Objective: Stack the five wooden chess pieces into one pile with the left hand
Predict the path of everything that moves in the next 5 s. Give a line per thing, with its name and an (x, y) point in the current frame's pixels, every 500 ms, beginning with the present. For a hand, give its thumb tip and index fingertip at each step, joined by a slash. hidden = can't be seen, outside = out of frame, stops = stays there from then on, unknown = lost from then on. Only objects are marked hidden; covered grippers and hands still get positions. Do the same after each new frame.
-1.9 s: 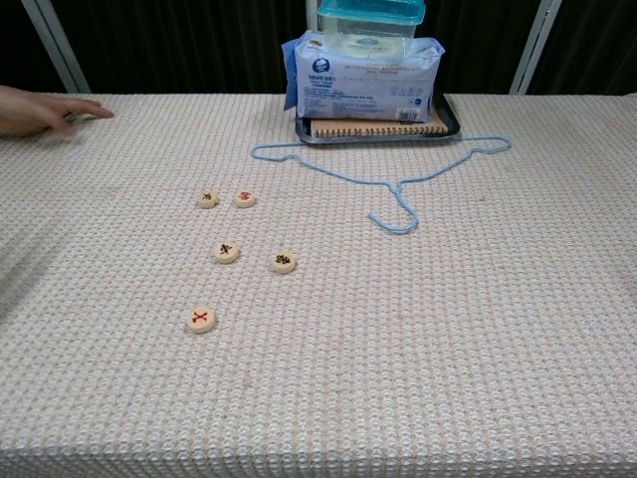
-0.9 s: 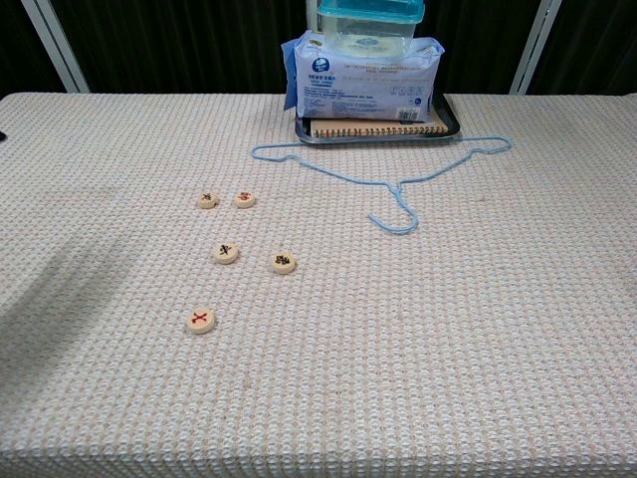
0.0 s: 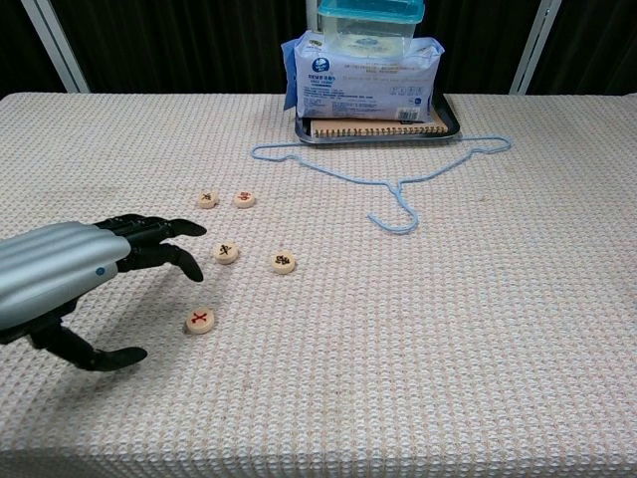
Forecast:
wooden chess piece with red cross: (200, 321) (200, 321) (200, 321) (198, 323) (199, 322) (198, 321) (193, 304) (199, 268) (209, 246) (217, 241) (222, 243)
left robot hand: (145, 354)/(201, 280) (173, 337)/(207, 291) (184, 340)/(208, 304) (191, 337)/(207, 310) (193, 336)/(209, 309) (195, 336)/(208, 308) (190, 319)/(203, 292) (196, 282)/(208, 256) (207, 259)/(218, 235) (215, 254)/(225, 231) (220, 256)/(230, 234)

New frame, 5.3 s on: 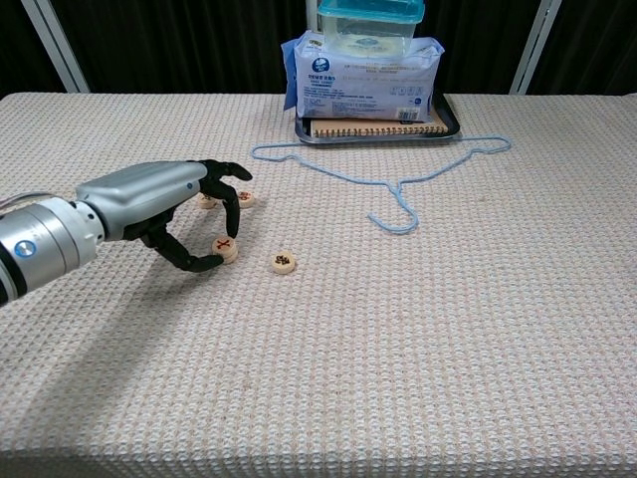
wooden chess piece with black character: (207, 200) (207, 200) (207, 200) (207, 200) (207, 200) (207, 200) (205, 199) (207, 195) (216, 203) (227, 239) (219, 239)
left robot hand: (222, 259)/(232, 236) (217, 250)/(235, 221) (199, 210)/(217, 179) (204, 195)/(218, 167) (206, 205)/(216, 183) (207, 209)/(215, 189) (206, 210)/(213, 191) (207, 205)/(213, 186) (216, 215)/(224, 194) (225, 252)/(235, 230) (218, 251)/(228, 230)

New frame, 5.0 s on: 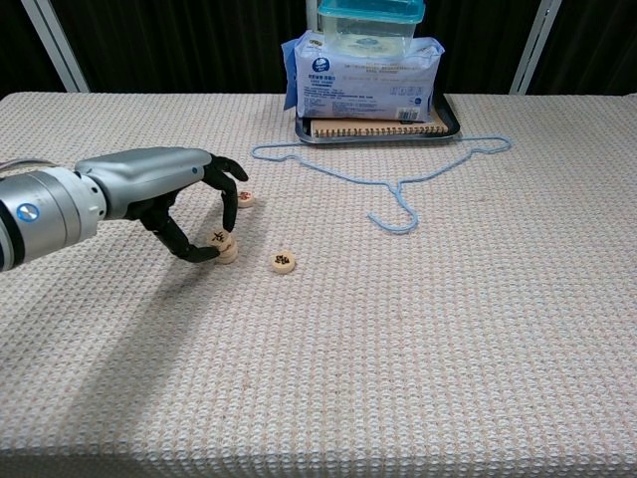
left robot hand: (218, 251)/(228, 230) (221, 250)/(231, 229) (221, 236)/(235, 211) (222, 196)/(237, 168) (234, 186)/(246, 159) (246, 209)/(258, 184) (245, 211)/(255, 190) (241, 209)/(249, 190) (243, 209)/(252, 191) (243, 204)/(251, 186) (241, 197)/(248, 178)

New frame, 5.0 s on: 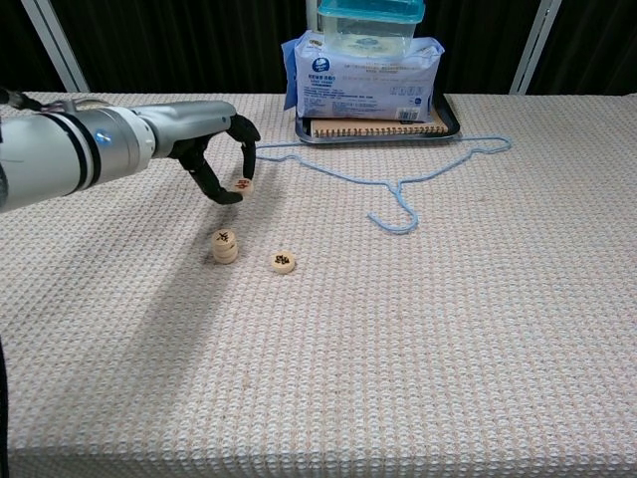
wooden chess piece with red character: (243, 187) (221, 209) (206, 232) (212, 231) (220, 231) (224, 230) (222, 232) (220, 234) (221, 234) (221, 234) hidden
left robot hand: (241, 197)/(248, 178) (218, 220)/(228, 199) (203, 244)/(213, 222) (208, 243)/(219, 221) (216, 242)/(226, 221) (220, 241)/(230, 220) (217, 243)/(228, 222) (219, 240)/(237, 210) (229, 240)/(257, 198) (254, 263)/(278, 224) (271, 270)/(292, 239)

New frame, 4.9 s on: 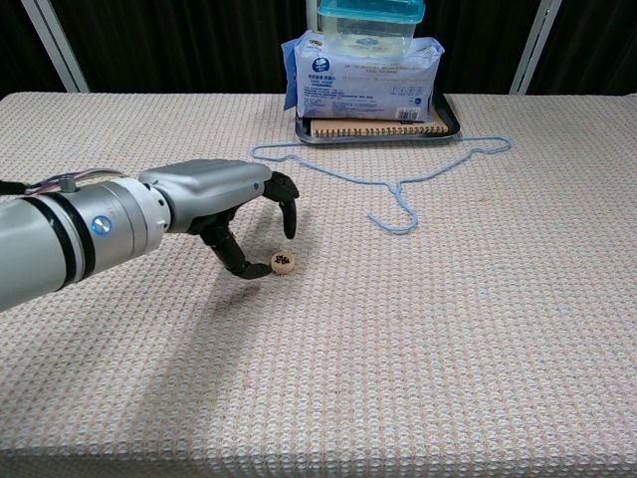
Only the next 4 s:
wooden chess piece with black character: (283, 262) (283, 262) (282, 262) (274, 256) (245, 227) (225, 224) (224, 228) stops
left robot hand: (270, 269)/(291, 237) (277, 276)/(296, 246) (277, 275)/(290, 251) (270, 266)/(277, 244) (241, 238)/(249, 215) (221, 235)/(229, 212) (215, 238)/(225, 215) outside outside

